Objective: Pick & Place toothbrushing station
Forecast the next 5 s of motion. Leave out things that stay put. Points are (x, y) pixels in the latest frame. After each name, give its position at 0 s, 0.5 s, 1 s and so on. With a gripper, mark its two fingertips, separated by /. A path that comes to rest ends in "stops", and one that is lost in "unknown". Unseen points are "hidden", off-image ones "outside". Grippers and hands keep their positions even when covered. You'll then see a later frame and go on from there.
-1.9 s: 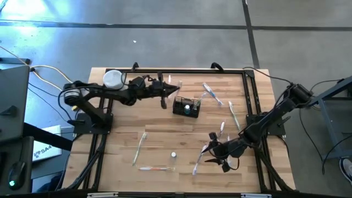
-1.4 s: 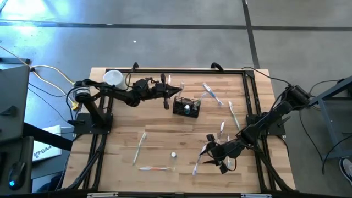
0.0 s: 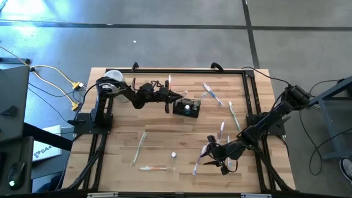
robot's left gripper: (183, 97)/(183, 97) (183, 97)/(183, 97) (183, 96)/(183, 98) (183, 94)/(183, 99) (183, 92)/(183, 98) (183, 94)/(182, 101) (180, 92)/(179, 99) (156, 102)/(156, 110) (142, 114)/(143, 120) (145, 117)/(146, 123) (146, 118)/(146, 124)
robot's right gripper: (204, 164)/(201, 158) (204, 164)/(201, 158) (204, 164)/(201, 158) (204, 164)/(201, 158) (204, 164)/(201, 158) (204, 164)/(202, 158) (203, 168)/(200, 162) (194, 156)/(193, 149) (184, 156)/(182, 144) (173, 154)/(174, 144) (169, 157)/(172, 148)

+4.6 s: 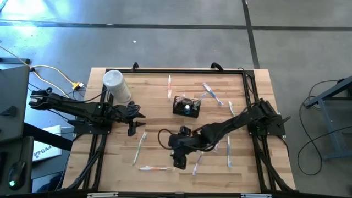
robot's right gripper: (171, 154)/(173, 144) (170, 157)/(173, 147) (170, 157)/(173, 147) (171, 157)/(175, 148) (172, 157)/(175, 150) (173, 155)/(174, 152) (175, 139)/(177, 136) (178, 114)/(180, 111) (180, 103)/(183, 101) stops

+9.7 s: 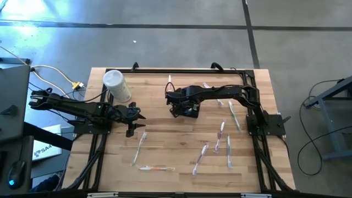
robot's right gripper: (182, 109)/(184, 107) (181, 108)/(184, 106) (180, 107)/(182, 106) (180, 108)/(183, 105) (180, 108)/(183, 106) (180, 107)/(183, 105) (179, 106)/(183, 103) (180, 102)/(183, 100) (204, 134)/(206, 132) (224, 144)/(229, 140) (227, 151)/(234, 146)

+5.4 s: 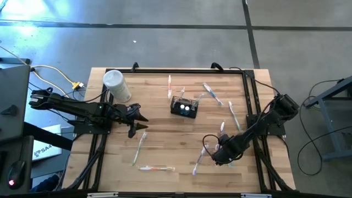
blue toothbrush: (229, 151) (227, 150) (227, 148) (227, 143) (212, 147) (193, 152) (185, 154) (178, 156) (171, 154) (169, 148) (169, 148)
purple and white toothbrush: (219, 136) (219, 136) hidden (201, 135) stops
robot's left gripper: (148, 121)/(148, 127) (153, 122)/(153, 128) (157, 124)/(158, 130) (161, 124)/(160, 130) (163, 125)/(162, 131) (165, 134)/(162, 140) (173, 146)/(168, 155) (173, 148)/(168, 156) (173, 149)/(168, 156) (173, 149)/(168, 157) (175, 145)/(170, 154)
robot's right gripper: (228, 156)/(236, 151) (225, 154)/(232, 150) (228, 150)/(230, 148) (235, 142)/(235, 141) (225, 141)/(225, 141) (198, 148)/(198, 148) (188, 154)/(188, 154) (181, 157)/(181, 157) (175, 149)/(174, 149) (172, 144)/(172, 144) (173, 145)/(173, 145)

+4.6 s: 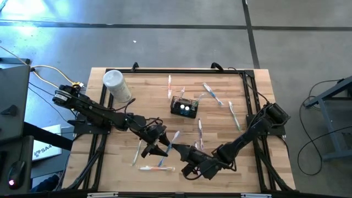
blue toothbrush: (169, 148) (169, 148) (171, 147) (172, 145) (172, 144) (172, 141) (173, 137) (173, 133) stops
robot's left gripper: (173, 148)/(168, 157) (175, 144)/(171, 154) (175, 146)/(172, 152) (174, 149)/(173, 150) (174, 148)/(174, 149) (175, 140)/(175, 141) (174, 136)/(174, 136) (176, 134)/(176, 134) stops
robot's right gripper: (172, 145)/(172, 145) (173, 145)/(173, 145) (173, 145)/(173, 145) (174, 145)/(174, 145) (179, 144)/(179, 142) (185, 132)/(190, 127) (200, 121)/(205, 115) (202, 123)/(206, 118) (183, 136)/(184, 129) (176, 140)/(176, 133) (174, 133)/(174, 126)

